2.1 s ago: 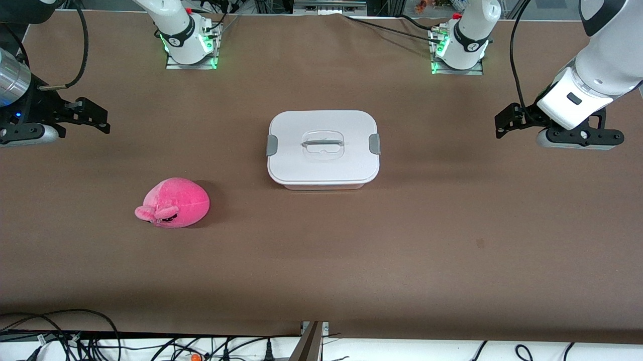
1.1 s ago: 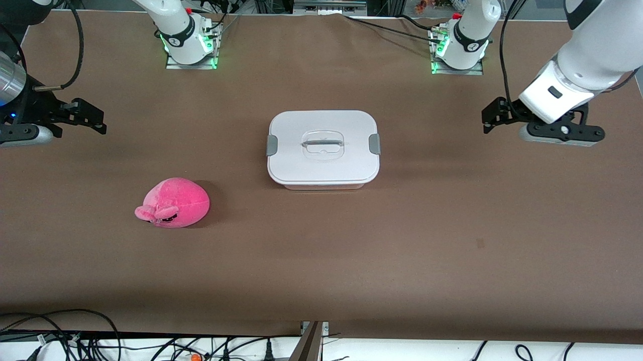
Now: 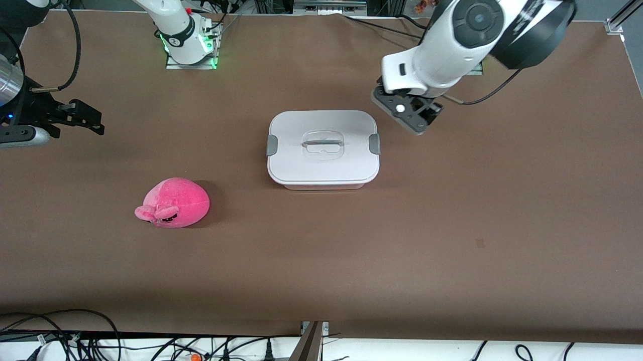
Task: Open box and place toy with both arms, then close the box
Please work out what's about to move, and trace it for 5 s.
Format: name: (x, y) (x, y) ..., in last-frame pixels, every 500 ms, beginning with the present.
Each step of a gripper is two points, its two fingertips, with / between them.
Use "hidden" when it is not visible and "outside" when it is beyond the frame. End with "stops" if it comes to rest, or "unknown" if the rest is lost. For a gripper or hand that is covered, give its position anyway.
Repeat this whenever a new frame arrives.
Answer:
white box lid with handle: (323, 147) (323, 147) (323, 147) (323, 147) (323, 147) (323, 146) (321, 146) (328, 146) (361, 145) (396, 140) (432, 144)
pink plush toy: (174, 203) (174, 203) (174, 203) (174, 203) (174, 203) (174, 203) (174, 203) (174, 203) (174, 203) (178, 202) (197, 189)
robot's left gripper: (387, 95)/(415, 117) (352, 103)/(373, 128) (330, 120)/(345, 145) (324, 130)/(335, 153) (324, 136)/(331, 150) (325, 141)/(326, 143) (323, 141)/(324, 142) (329, 135)/(330, 136) (358, 129)/(359, 130) (400, 135)/(400, 137) (438, 142)/(439, 144)
robot's right gripper: (60, 134)/(101, 131) (59, 134)/(100, 132) (59, 134)/(100, 132) (59, 134)/(100, 132) (63, 142)/(103, 140) (101, 176)/(136, 173) (130, 192)/(162, 189) (143, 200)/(171, 197) (157, 201)/(170, 200) (160, 204)/(163, 204) (179, 191)/(180, 190)

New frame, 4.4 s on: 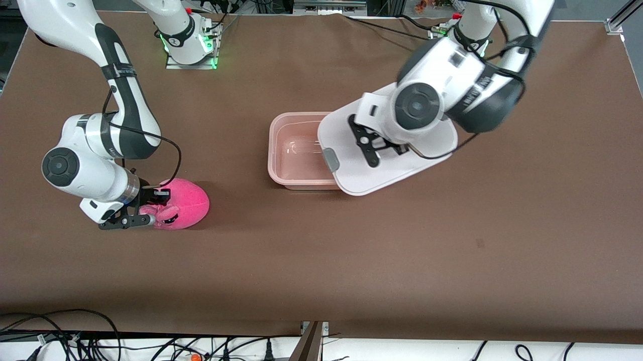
white box lid with handle: (388, 139) (427, 143) (441, 148) (447, 149) (447, 149) (447, 149) (447, 149) (447, 149) (446, 149) (408, 149) (350, 150)
pink plush toy: (175, 205) (190, 194) (241, 163) (282, 147) (292, 148) (300, 150) (310, 155) (318, 156) (321, 156) (321, 156) hidden
robot's left gripper: (389, 132)/(390, 134) (433, 140)/(433, 142) (449, 146)/(450, 148) (455, 147)/(455, 149) (455, 147)/(455, 149) (455, 147)/(455, 149) (454, 147)/(455, 149) (454, 147)/(455, 149) (454, 147)/(454, 149) (424, 144)/(424, 146) (342, 147)/(342, 148)
robot's right gripper: (161, 203)/(163, 203) (174, 196)/(175, 195) (227, 162)/(229, 161) (281, 135)/(282, 133) (302, 128)/(302, 126) (304, 140)/(305, 138) (312, 149)/(313, 146) (325, 162)/(333, 142) (283, 171)/(302, 147) (180, 182)/(215, 161) (92, 137)/(135, 125)

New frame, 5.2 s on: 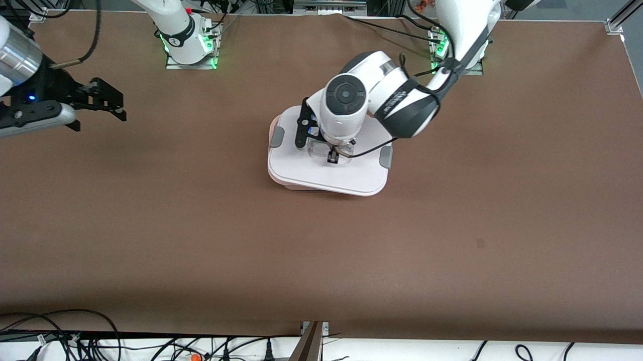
robot's left gripper: (334, 147)/(334, 149) (327, 147)/(327, 149) (328, 145)/(328, 147) (329, 143)/(329, 145) (329, 142)/(329, 143) (330, 143)/(330, 144) (330, 143)/(330, 144) (331, 143)/(331, 145) (330, 142)/(330, 143) (332, 132)/(330, 151) (344, 106)/(351, 136)
robot's right gripper: (78, 126)/(120, 117) (64, 122)/(106, 119) (57, 120)/(100, 118) (57, 121)/(101, 118) (66, 116)/(109, 113) stops

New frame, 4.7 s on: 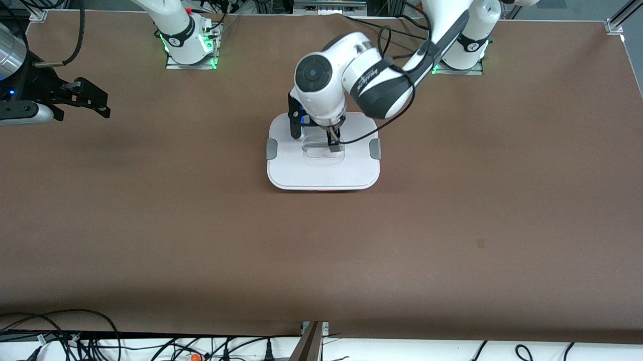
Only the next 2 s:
robot's left gripper: (335, 117)/(337, 145) (371, 105)/(387, 135) (466, 130)/(500, 154) (507, 144)/(550, 153) (507, 131)/(549, 135)

